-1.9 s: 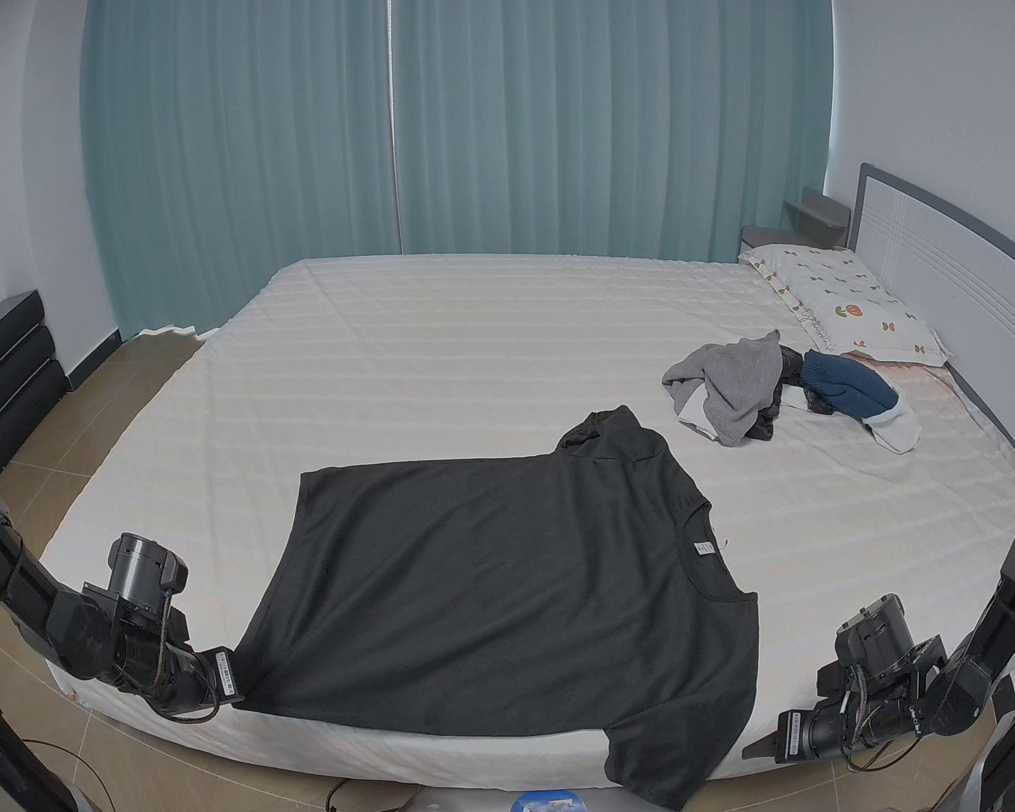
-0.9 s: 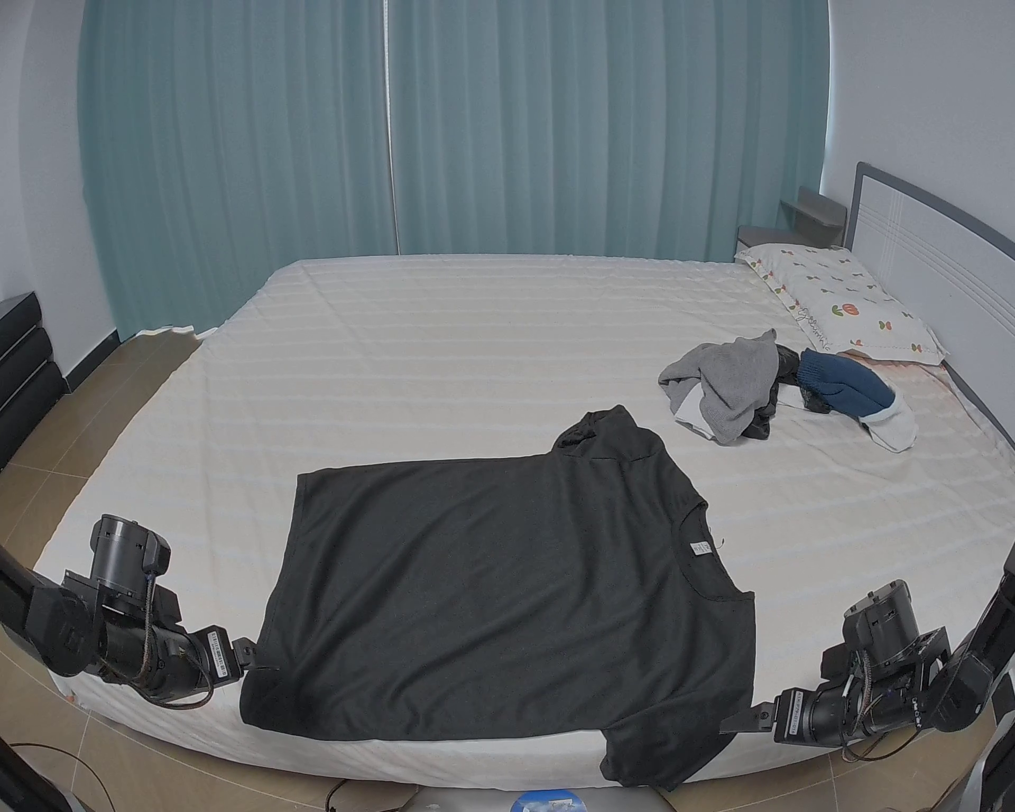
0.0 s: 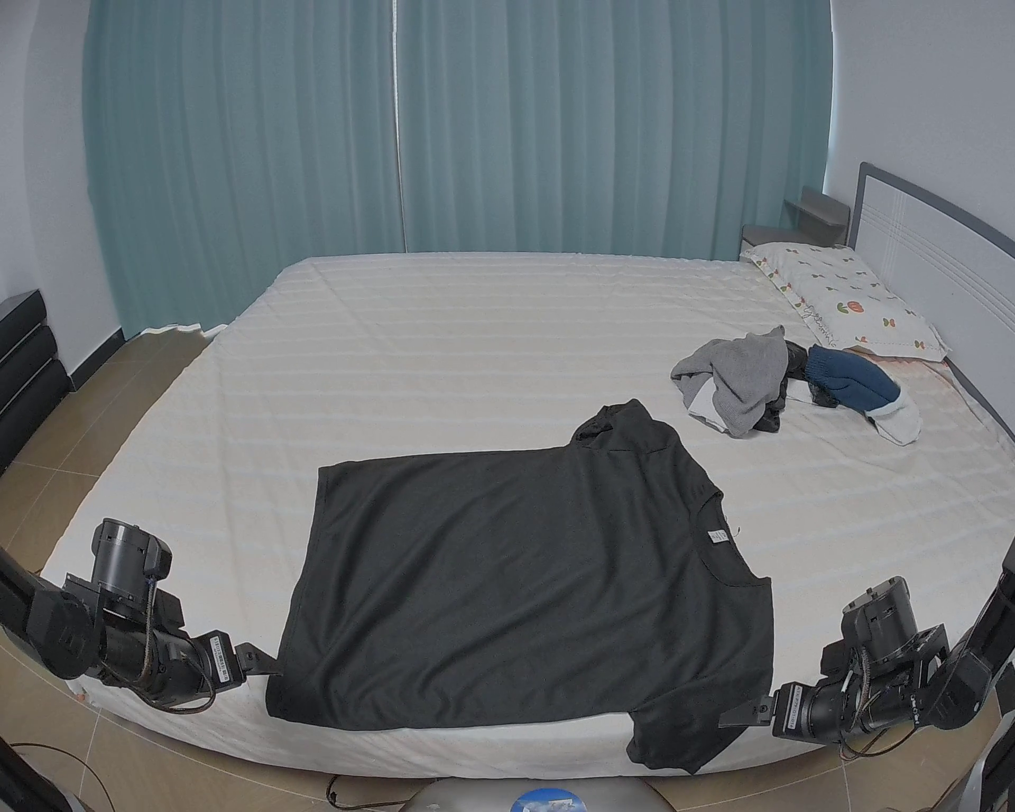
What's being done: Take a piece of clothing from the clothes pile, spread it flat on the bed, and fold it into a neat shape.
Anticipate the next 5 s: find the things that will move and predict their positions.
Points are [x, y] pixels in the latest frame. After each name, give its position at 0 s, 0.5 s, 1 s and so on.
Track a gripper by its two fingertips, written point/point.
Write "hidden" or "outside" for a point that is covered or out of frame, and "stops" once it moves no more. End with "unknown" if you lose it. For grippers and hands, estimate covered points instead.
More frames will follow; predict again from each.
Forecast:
black T-shirt: [536, 588] [534, 580] [539, 617] [539, 621] [539, 623] [539, 623] [539, 623] [532, 618] stops
robot's left gripper: [211, 691]/[278, 670] [216, 682]/[281, 655] [227, 672]/[287, 634] [249, 596]/[303, 548] [286, 502]/[330, 452] [297, 504]/[333, 456] [319, 492]/[326, 483] [307, 463]/[309, 460] [296, 455]/[298, 452] [297, 467]/[299, 464] [299, 477]/[301, 474]
robot's right gripper: [724, 712]/[783, 725] [724, 707]/[783, 721] [723, 698]/[780, 715] [726, 695]/[782, 714] [743, 674]/[796, 699] [752, 663]/[804, 688] [753, 663]/[804, 689] [754, 660]/[805, 687] [754, 642]/[802, 672] [749, 549]/[794, 584] [711, 465]/[757, 494]

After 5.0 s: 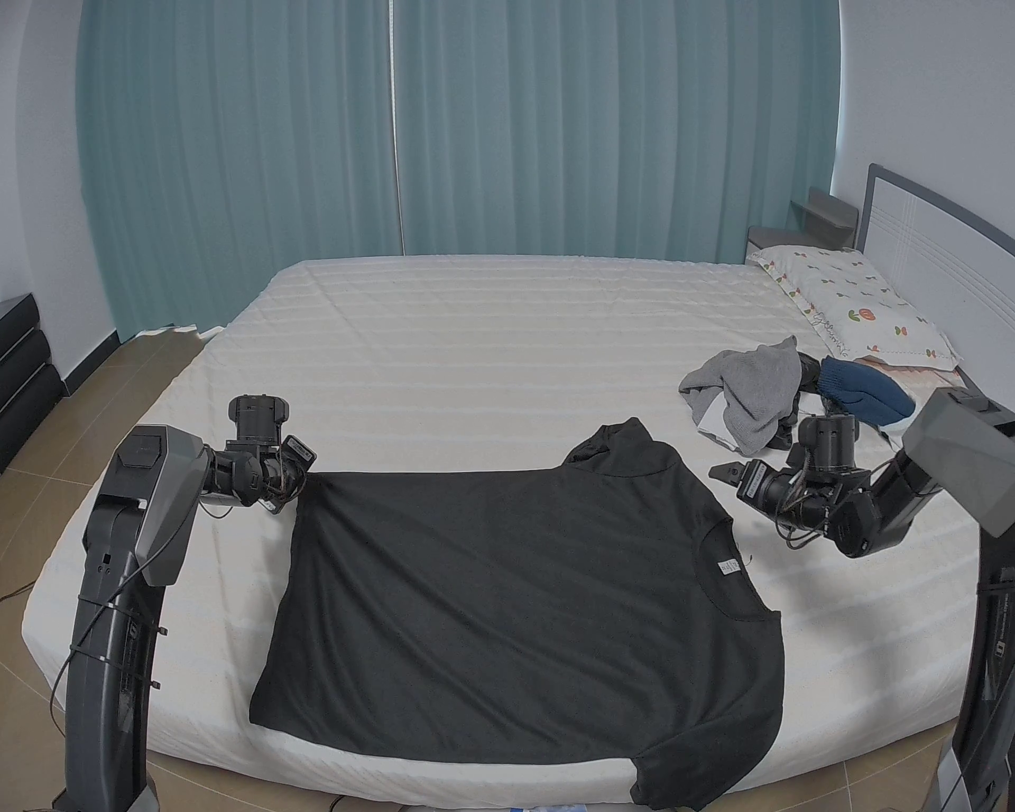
black T-shirt: [528, 614] [528, 614] [529, 612] [530, 611] [530, 609] [531, 606] [531, 604] [530, 591] [529, 578] [529, 566] [521, 561]
robot's left gripper: [299, 477]/[301, 474] [298, 485]/[300, 482] [298, 484]/[300, 482] [298, 482]/[300, 479] [296, 473]/[298, 471] [292, 482]/[306, 461] [278, 491]/[307, 440] [261, 511]/[289, 450] [248, 607]/[276, 539] [248, 636]/[278, 574] [248, 659]/[289, 611]
robot's right gripper: [711, 465]/[757, 494] [683, 463]/[727, 487] [693, 470]/[706, 478] [710, 444]/[713, 445] [721, 426]/[724, 427] [702, 427]/[731, 445] [704, 446]/[746, 475] [735, 484]/[777, 520] [756, 555]/[798, 592] [758, 595]/[800, 629] [755, 602]/[798, 635]

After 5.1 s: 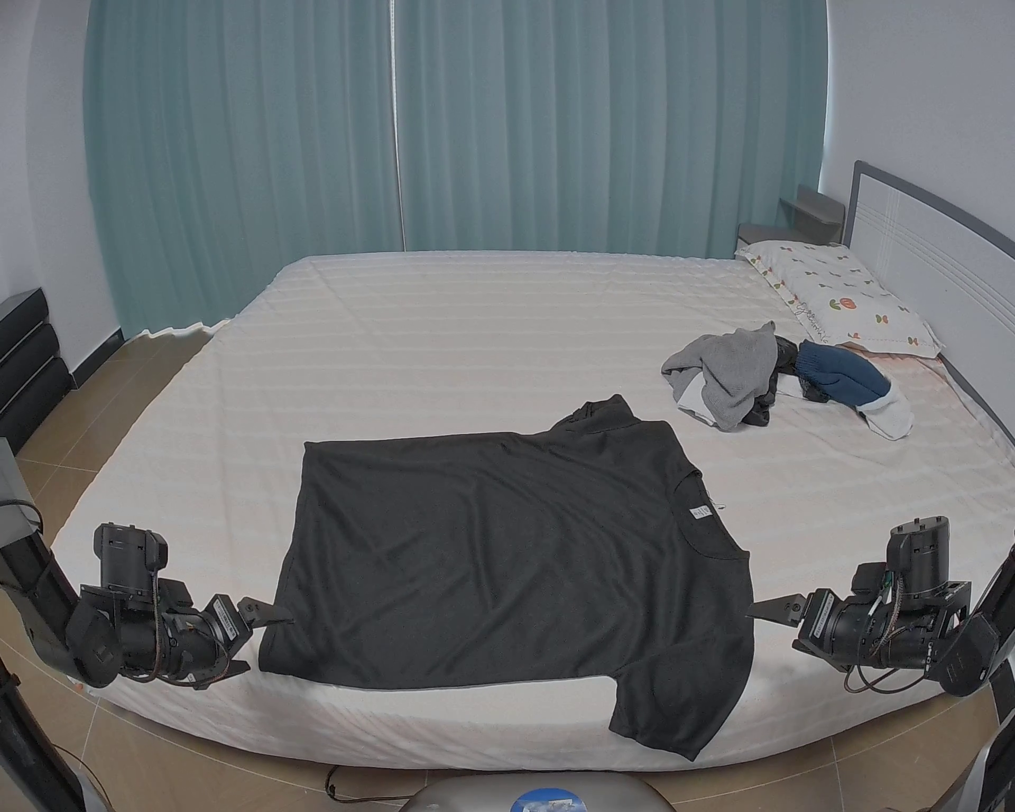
robot's left gripper: [249, 668]/[291, 623] [246, 672]/[292, 633] [253, 661]/[304, 634] [280, 660]/[292, 655] [272, 664]/[276, 662] [264, 662]/[268, 660] stops
robot's right gripper: [754, 602]/[797, 635] [749, 609]/[793, 641] [747, 610]/[791, 642] [747, 609]/[791, 642] [739, 623]/[785, 653] [723, 612]/[766, 641] [738, 606]/[740, 607] [727, 579]/[737, 587] [726, 598]/[768, 620] [712, 639]/[755, 648] [698, 652]/[742, 658]

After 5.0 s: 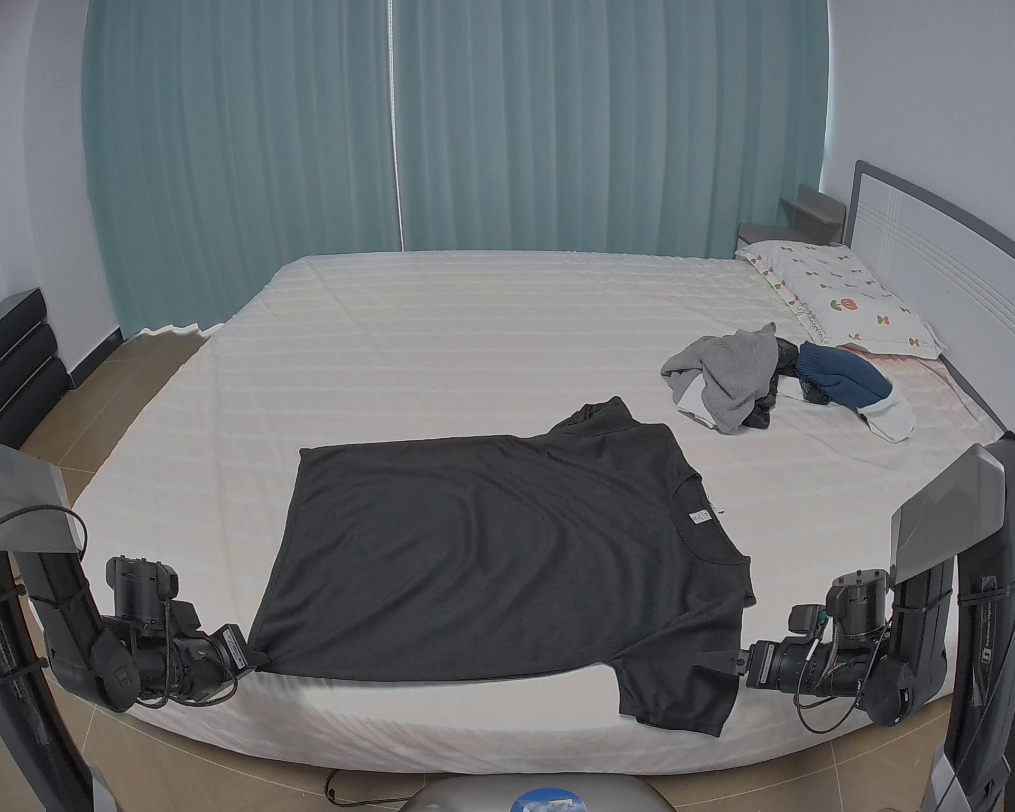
black T-shirt: [511, 558] [511, 564] [512, 570] [512, 576] [512, 595] [512, 615] [512, 629] [511, 634] [507, 608] [505, 588] [506, 584]
robot's left gripper: [262, 662]/[266, 660] [263, 664]/[266, 661] [259, 667]/[263, 665] [245, 679]/[249, 678] [235, 704]/[240, 704] [228, 724]/[233, 724] [216, 738]/[221, 739] [210, 744]/[215, 746] [199, 690]/[204, 690] [204, 639]/[209, 638] [204, 656]/[208, 656]
robot's right gripper: [698, 652]/[742, 658] [730, 654]/[732, 654] [753, 667]/[756, 668] [760, 705]/[762, 706] [773, 722]/[776, 722] [784, 728]/[787, 727] [794, 730]/[797, 730] [799, 733]/[801, 733] [799, 669]/[802, 668] [804, 604]/[807, 604] [806, 618]/[809, 618]

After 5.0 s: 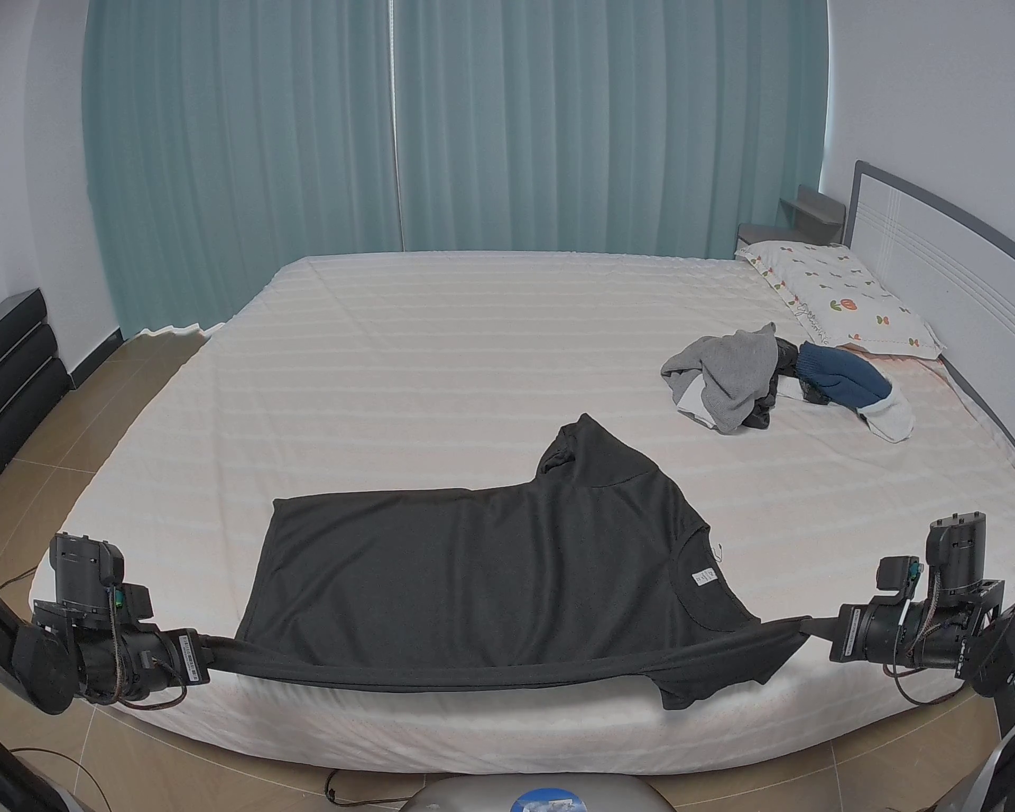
robot's left gripper: [204, 656]/[208, 656] [207, 632]/[212, 632] [223, 618]/[227, 618] [222, 629]/[227, 628] [216, 644]/[221, 643] [214, 635]/[218, 635] [227, 614]/[232, 613] [244, 603]/[249, 602] [228, 610]/[287, 593] [228, 616]/[279, 578] [237, 643]/[279, 592]
robot's right gripper: [806, 618]/[809, 618] [788, 590]/[791, 590] [759, 568]/[762, 568] [751, 560]/[754, 561] [784, 578]/[786, 578] [789, 582]/[792, 583] [752, 557]/[755, 557] [728, 549]/[731, 550] [696, 531]/[742, 551] [691, 543]/[737, 588] [667, 587]/[715, 636]

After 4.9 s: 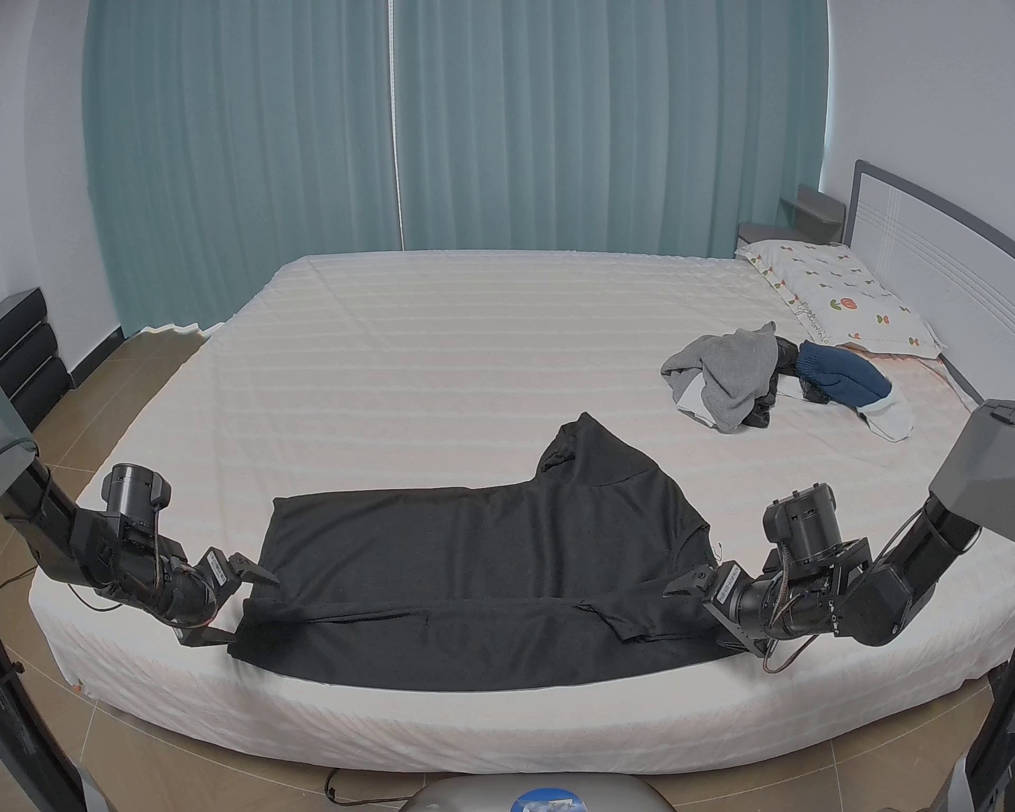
robot's right gripper: [670, 585]/[719, 633] [653, 578]/[697, 632] [643, 580]/[689, 632] [669, 609]/[672, 612] [680, 620]/[682, 623] [670, 614]/[703, 645] [676, 586]/[729, 632] [672, 580]/[723, 625] [645, 558]/[698, 606] [628, 604]/[684, 646] [638, 593]/[693, 636]

